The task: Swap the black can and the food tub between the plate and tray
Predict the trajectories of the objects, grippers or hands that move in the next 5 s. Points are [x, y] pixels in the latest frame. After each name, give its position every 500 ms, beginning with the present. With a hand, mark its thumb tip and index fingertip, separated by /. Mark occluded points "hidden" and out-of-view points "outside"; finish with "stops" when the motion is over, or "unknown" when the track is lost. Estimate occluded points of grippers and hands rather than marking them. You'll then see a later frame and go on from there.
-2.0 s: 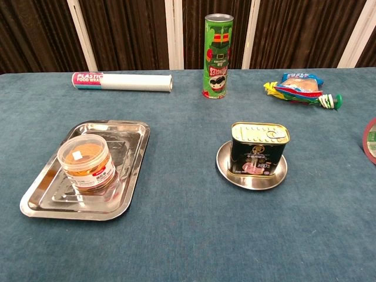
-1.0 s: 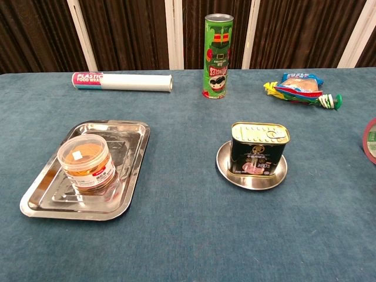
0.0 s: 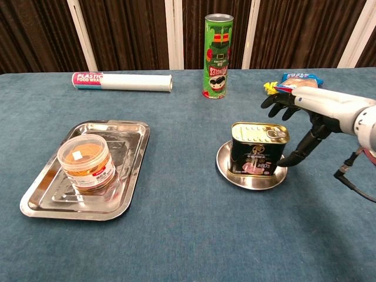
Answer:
black luncheon meat can: [258, 149] [258, 149] [250, 146] [222, 107] [183, 113] [176, 128] [175, 131] stops
clear tub with orange contents: [88, 163] [88, 163] [88, 163] [88, 163] [88, 163] [88, 163] [88, 163] [88, 163] [88, 163] [88, 161] [94, 147]
left robot hand: outside outside outside outside outside outside outside outside [41, 161]/[70, 102] [75, 178]/[101, 128] [88, 163]/[111, 121]
right robot hand: [277, 163]/[262, 106] [255, 157]/[247, 113] [244, 152]/[243, 118] [215, 114]/[216, 75] [177, 120]/[176, 85] [172, 139]/[166, 98] [175, 147]/[163, 92] outside outside outside outside

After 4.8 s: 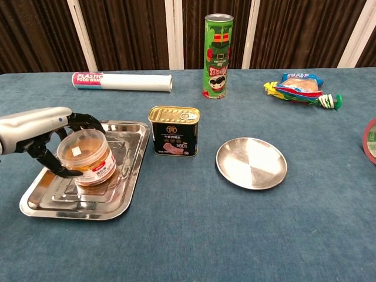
black luncheon meat can: [175, 131] [175, 131] [175, 131] [175, 131] [175, 131] [175, 131] [175, 131] [179, 131] [155, 117] [112, 108] [89, 140]
clear tub with orange contents: [88, 157] [104, 132] [146, 162] [179, 186] stops
left robot hand: [82, 173]/[105, 133] [97, 149]/[122, 103] [134, 177]/[156, 120] [164, 203]/[184, 134] [152, 152]/[179, 90] [161, 137]/[176, 86] [168, 137]/[177, 96] [176, 140]/[180, 105] [152, 127]/[154, 91] [107, 119]/[110, 82] [82, 154]/[93, 114]

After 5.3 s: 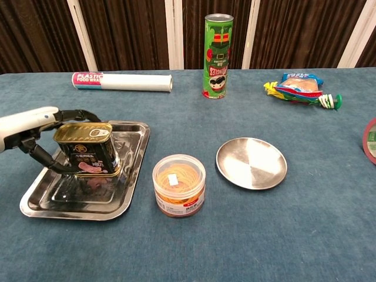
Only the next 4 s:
clear tub with orange contents: [179, 186] [179, 186] [179, 186] [179, 186] [179, 186] [191, 171] [213, 145] [249, 145] [251, 149]
left robot hand: [79, 170]/[100, 122] [6, 107]/[21, 29] outside outside outside outside outside outside outside
right robot hand: outside outside [272, 215]/[222, 125] [189, 225]/[152, 146] [184, 213]/[157, 145] [193, 197]/[173, 141] [212, 166]/[200, 115] [248, 164]/[237, 118] [266, 158]/[246, 100]

